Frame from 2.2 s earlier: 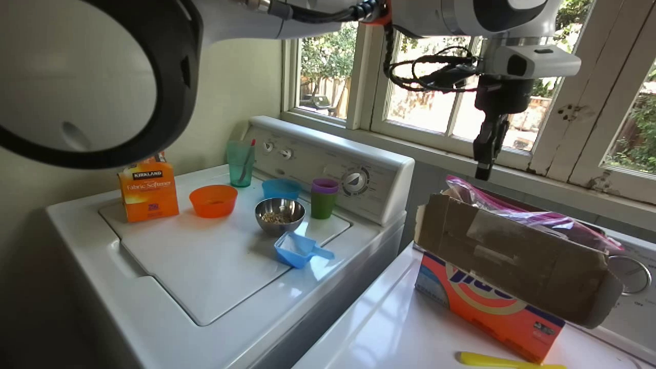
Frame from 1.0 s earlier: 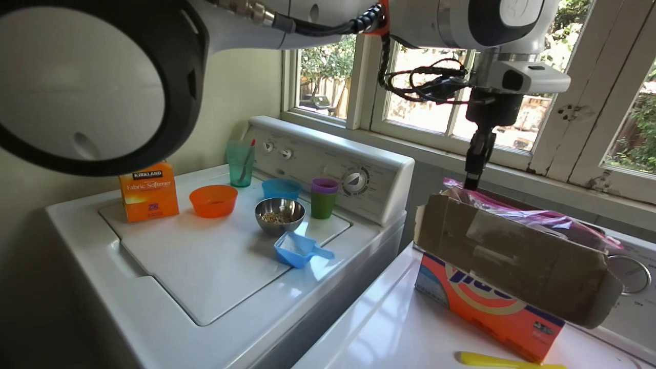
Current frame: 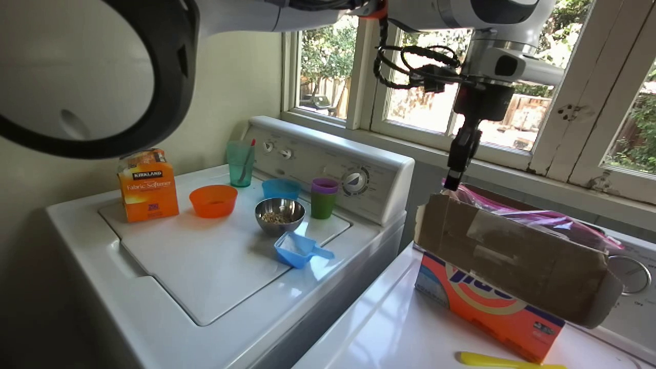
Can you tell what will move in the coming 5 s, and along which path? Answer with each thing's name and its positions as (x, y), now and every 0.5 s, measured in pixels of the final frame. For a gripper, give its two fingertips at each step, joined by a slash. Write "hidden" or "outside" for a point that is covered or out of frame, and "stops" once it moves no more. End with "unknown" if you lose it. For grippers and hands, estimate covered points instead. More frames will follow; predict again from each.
gripper: (452, 190)/(452, 190) (465, 179)/(466, 179) (465, 191)/(465, 190) (467, 186)/(467, 186) (462, 178)/(463, 178) (471, 183)/(471, 183) (468, 198)/(468, 198) (469, 199)/(469, 199) (472, 207)/(472, 207) (460, 189)/(460, 189) (463, 188)/(466, 180)

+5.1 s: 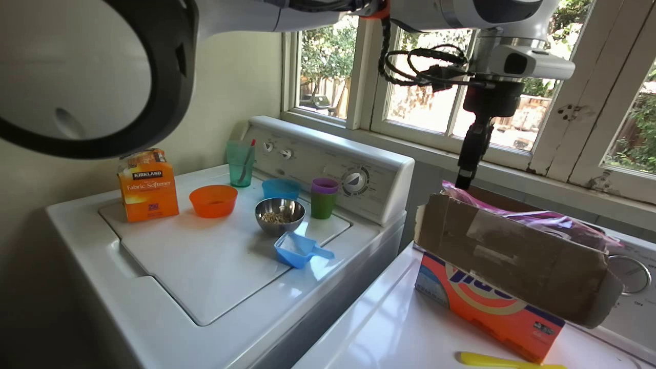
clear zip bag with pink seal: (514, 249) (514, 249) (514, 250) (514, 246) (514, 223) (512, 207) (505, 218) (499, 228) stops
orange Tide cardboard box: (508, 275) (508, 275) (508, 275) (506, 273) (497, 263) (489, 255) stops
gripper: (463, 190)/(468, 180) (457, 191)/(471, 178) (458, 200)/(465, 194) (463, 200)/(463, 200) (483, 162)/(483, 162) (469, 143)/(470, 141) (470, 131)/(477, 118) (500, 148)/(503, 140) (509, 144)/(509, 144) (525, 152)/(526, 152) (515, 177)/(515, 177)

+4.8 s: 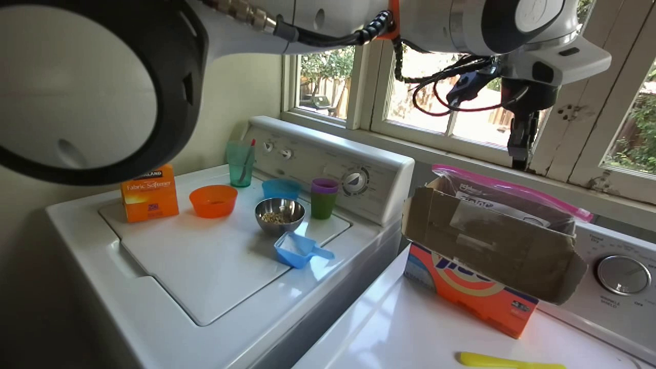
gripper: (520, 169)/(520, 168) (507, 188)/(508, 188) (507, 190)/(507, 189) (526, 176)/(526, 176) (529, 176)/(530, 175) (524, 192)/(525, 192) (520, 190)/(520, 190) (499, 188)/(499, 188) (498, 185)/(499, 185) (521, 169)/(521, 168) (516, 183)/(516, 183)

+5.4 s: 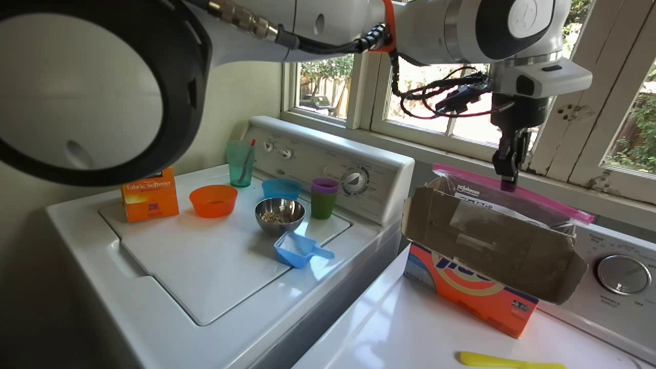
gripper: (509, 191)/(510, 191) (494, 203)/(494, 203) (484, 209)/(484, 209) (475, 210)/(475, 210) (476, 218)/(477, 217) (487, 218)/(488, 218) (479, 224)/(483, 220) (471, 217)/(486, 205) (469, 212)/(490, 197) (466, 201)/(486, 186) (480, 143)/(500, 127)

